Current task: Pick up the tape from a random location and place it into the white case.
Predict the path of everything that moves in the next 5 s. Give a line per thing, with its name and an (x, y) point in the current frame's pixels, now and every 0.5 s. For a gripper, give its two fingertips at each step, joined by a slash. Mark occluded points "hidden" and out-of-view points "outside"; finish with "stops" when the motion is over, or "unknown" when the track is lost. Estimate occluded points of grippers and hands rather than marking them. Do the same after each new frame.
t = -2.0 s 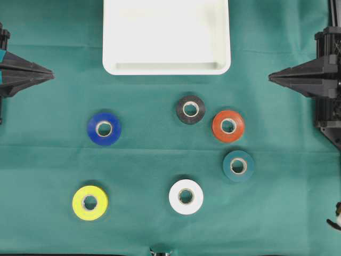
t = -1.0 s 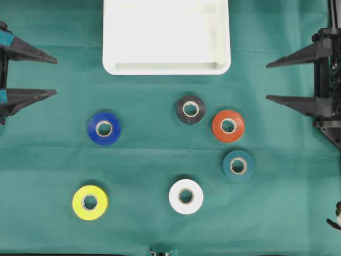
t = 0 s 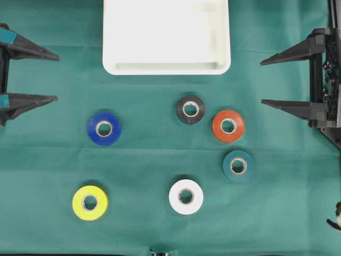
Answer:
robot's left gripper: (61, 56)/(57, 105) (59, 97)/(42, 146) (57, 109)/(37, 158) (108, 125)/(89, 176) (171, 146)/(154, 198) (192, 153)/(176, 205) (203, 153)/(189, 203) (209, 158)/(196, 206) (209, 146)/(198, 194) (207, 154)/(195, 202) (209, 154)/(197, 201)
robot's right gripper: (266, 107)/(264, 59) (266, 106)/(264, 59) (265, 107)/(262, 60) (264, 107)/(262, 59) (264, 106)/(261, 59) (263, 107)/(260, 59) (262, 108)/(259, 61) (261, 108)/(259, 62) (259, 109)/(257, 62) stops

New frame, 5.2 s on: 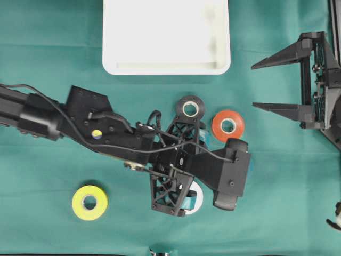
white tape roll: (186, 197) (186, 197) (186, 197) (186, 197) (186, 196) (186, 196) (184, 197) (181, 200) (182, 201) (181, 205) (179, 206)
robot's left gripper: (205, 156)/(194, 199) (203, 168)/(192, 209) (200, 169)/(190, 207) (198, 171)/(187, 207) (195, 167)/(185, 201) (188, 182)/(185, 191) (188, 183)/(185, 192) (188, 185)/(185, 195) (188, 181)/(185, 192) (193, 183)/(189, 196) (191, 182)/(186, 196)
robot's right gripper: (257, 110)/(254, 64) (256, 110)/(253, 65) (252, 112)/(250, 67) (252, 112)/(249, 68) (248, 114)/(246, 71) stops

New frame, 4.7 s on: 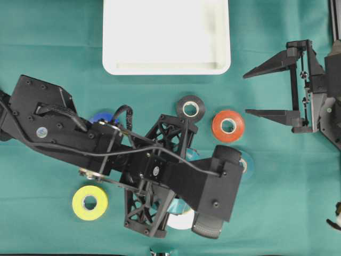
white tape roll: (179, 206) (179, 206) (179, 206) (182, 155) (184, 104) (175, 46) (167, 10) (166, 11) (164, 19) (160, 29) (156, 35)
robot's left gripper: (191, 182)/(187, 195) (191, 182)/(186, 196) (191, 181)/(186, 195) (195, 166)/(192, 179) (192, 87)/(192, 100) (172, 17)/(175, 29) outside/(166, 3) outside/(166, 3) outside/(164, 10) (154, 11)/(158, 20) (154, 22)/(157, 30)

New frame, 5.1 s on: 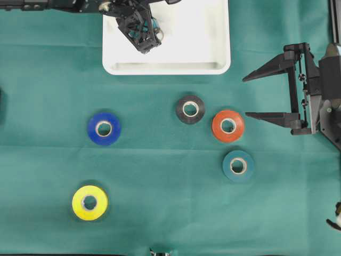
robot's left gripper: (154, 23)/(157, 31) (154, 24)/(157, 32) (150, 14)/(163, 43) (147, 12)/(160, 41) outside/(166, 27) outside/(171, 22) (164, 47)/(168, 90) (161, 73)/(160, 118) (111, 60)/(107, 108) (49, 56)/(46, 102) (44, 61)/(40, 105)

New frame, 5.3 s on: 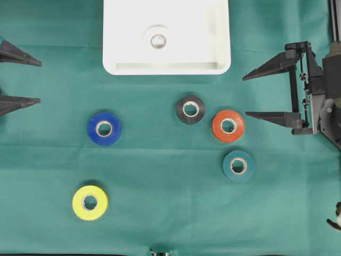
robot's right gripper: (249, 118)/(245, 75) (246, 120)/(242, 77) (232, 120)/(229, 77) (235, 119)/(232, 77) (233, 120)/(233, 80) (242, 120)/(243, 81) (241, 120)/(243, 81) (237, 122)/(239, 83) (231, 126)/(233, 89) (227, 130)/(229, 96) (224, 132)/(227, 100)

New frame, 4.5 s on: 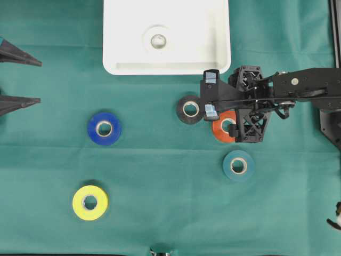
red tape roll: (229, 126) (229, 126) (229, 126) (228, 126) (227, 126) (227, 126) (229, 123) (232, 112) (242, 98) (249, 92) (251, 91)
robot's right gripper: (226, 130)/(229, 96) (224, 132)/(227, 100) (224, 132)/(227, 100) (223, 132)/(226, 101) (223, 122)/(224, 111) (223, 122)/(224, 110) (226, 120)/(227, 108) (230, 108)/(232, 95) (245, 88)/(247, 73) (250, 84)/(253, 68) (252, 83)/(255, 67)

